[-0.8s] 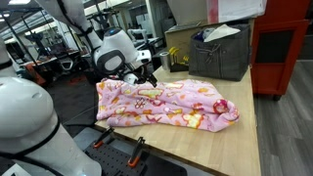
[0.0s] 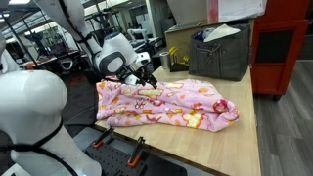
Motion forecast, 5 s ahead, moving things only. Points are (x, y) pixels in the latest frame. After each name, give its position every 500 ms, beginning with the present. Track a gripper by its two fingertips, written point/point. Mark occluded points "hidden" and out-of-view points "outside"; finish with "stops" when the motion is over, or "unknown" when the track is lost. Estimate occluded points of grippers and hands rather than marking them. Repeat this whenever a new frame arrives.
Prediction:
gripper: (156, 87)/(145, 85) (151, 77)/(142, 75) (150, 79)/(146, 78) (145, 83)/(145, 83) (141, 85)/(141, 85) (134, 89)/(134, 89) (134, 93)/(134, 93) (142, 91)/(142, 91) (150, 98)/(150, 98) (166, 96)/(166, 96) (174, 96)/(174, 96)

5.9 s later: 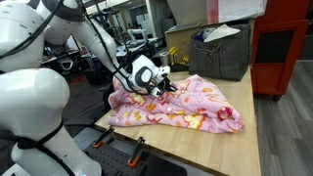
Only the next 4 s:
gripper: (179, 96)/(179, 96) (171, 94)/(169, 93) (153, 94)/(148, 90) (146, 91)/(137, 87) (140, 79)/(129, 79) (119, 59)/(108, 58) (110, 51)/(99, 50) stops

